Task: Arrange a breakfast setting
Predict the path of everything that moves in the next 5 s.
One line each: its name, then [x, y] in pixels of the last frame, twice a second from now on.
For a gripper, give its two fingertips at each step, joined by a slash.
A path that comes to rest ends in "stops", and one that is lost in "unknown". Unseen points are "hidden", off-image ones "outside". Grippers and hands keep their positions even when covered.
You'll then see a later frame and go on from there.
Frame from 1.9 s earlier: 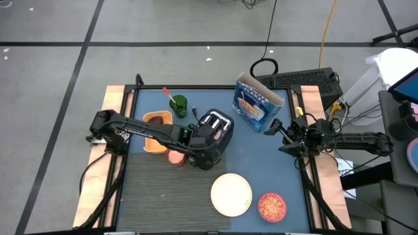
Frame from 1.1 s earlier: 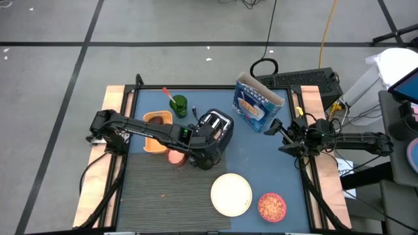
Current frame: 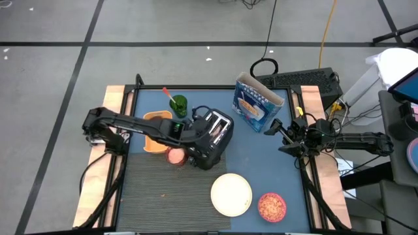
slice of brown toast: [216, 133] [224, 136] [228, 159] [229, 184] [229, 187] [229, 185] [229, 190] [228, 194] [228, 198] stops
robot's left gripper: [212, 135]/[213, 136] [220, 136]/[221, 137] [223, 158]/[224, 159] [224, 184]/[224, 185] [224, 188]/[225, 189] [225, 186]/[225, 187] [222, 185]/[222, 186] [224, 185]/[224, 188] [225, 182]/[226, 189] [220, 196]/[222, 201] [211, 205]/[215, 209]

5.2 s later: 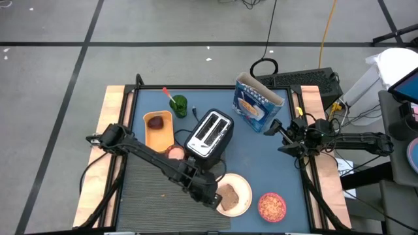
slice of brown toast: [227, 197] [227, 197] [228, 197] [228, 197] [228, 199] [228, 200] [225, 202] [217, 204] [212, 204] stops
round white plate: [231, 195] [231, 195] [231, 195] [231, 195] [231, 196] [231, 198] [227, 200] [213, 200] [208, 200] stops
robot's left gripper: [207, 202]/[212, 206] [209, 195]/[215, 197] [208, 196]/[214, 197] [209, 194]/[215, 194] [211, 194]/[213, 194] [211, 195]/[212, 195] [208, 196]/[210, 196] [194, 194]/[195, 194] [169, 196]/[170, 196] [180, 198]/[184, 199] [184, 193]/[190, 195]

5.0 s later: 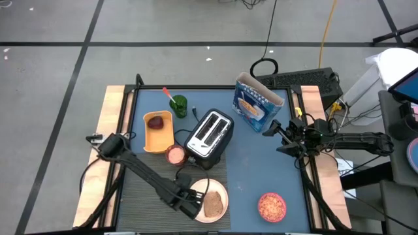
slice of brown toast: [212, 204] [212, 204] [212, 204] [210, 202] [199, 206] [181, 202] [167, 207] [163, 204] stops
round white plate: [208, 200] [208, 200] [208, 200] [205, 199] [193, 200] [175, 197] [163, 203] [157, 201] stops
robot's left gripper: [184, 193]/[190, 195] [185, 192]/[192, 193] [186, 193]/[192, 194] [184, 192]/[186, 193] [173, 194]/[173, 194] [152, 189]/[152, 189] [142, 192]/[143, 193] [135, 195]/[136, 196] [136, 192]/[137, 192] [131, 193]/[138, 195] [135, 202]/[143, 205]

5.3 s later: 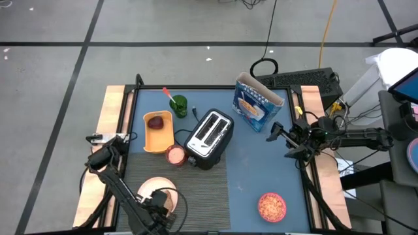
robot's left gripper: [152, 204]/[159, 208] [159, 212]/[167, 216] [159, 214]/[167, 217] [160, 215]/[168, 219] [164, 222]/[172, 225] [168, 220]/[175, 224] stops
robot's right gripper: [285, 155]/[268, 141] [281, 176]/[267, 163] [279, 185]/[269, 172] [277, 195]/[269, 181] [273, 200]/[266, 184] [272, 201]/[266, 185] [272, 199]/[267, 187] [271, 196]/[269, 189] [271, 195]/[269, 190] stops

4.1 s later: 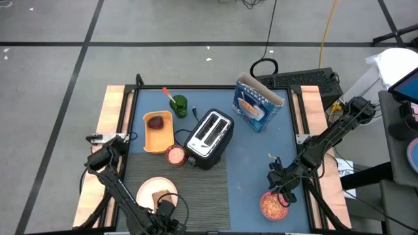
pink bowl of cereal: [274, 206] [275, 205] [275, 205] [271, 207] [260, 204] [239, 203] [219, 203] [208, 202] [206, 201] stops
robot's left gripper: [168, 221]/[175, 224] [168, 221]/[175, 224] [168, 220]/[175, 224] [168, 220]/[175, 224] [170, 219]/[176, 224] [161, 216]/[167, 223] [159, 213]/[164, 219] stops
robot's right gripper: [271, 194]/[269, 190] [270, 194]/[269, 192] [270, 193]/[269, 193] [266, 196]/[266, 195] [255, 190]/[255, 190] [237, 193]/[237, 193] [219, 189]/[219, 189] [206, 189]/[206, 188] [205, 188]/[205, 188] stops

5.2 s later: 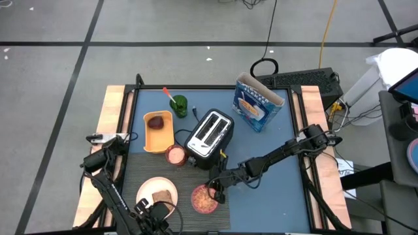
robot's left gripper: [160, 212]/[166, 219] [160, 212]/[166, 219] [160, 212]/[166, 219] [160, 212]/[166, 219] [161, 212]/[166, 219] [161, 211]/[167, 218] [171, 192]/[176, 200] [163, 133]/[166, 142] [137, 108]/[141, 115] [135, 103]/[141, 110] [135, 104]/[141, 109]
robot's right gripper: [204, 186]/[204, 185] [203, 188]/[204, 183] [203, 190]/[203, 181] [204, 194]/[204, 184] [205, 194]/[204, 185] [216, 190]/[214, 180] [238, 180]/[236, 170] [246, 170]/[242, 159] [246, 160]/[242, 148] stops

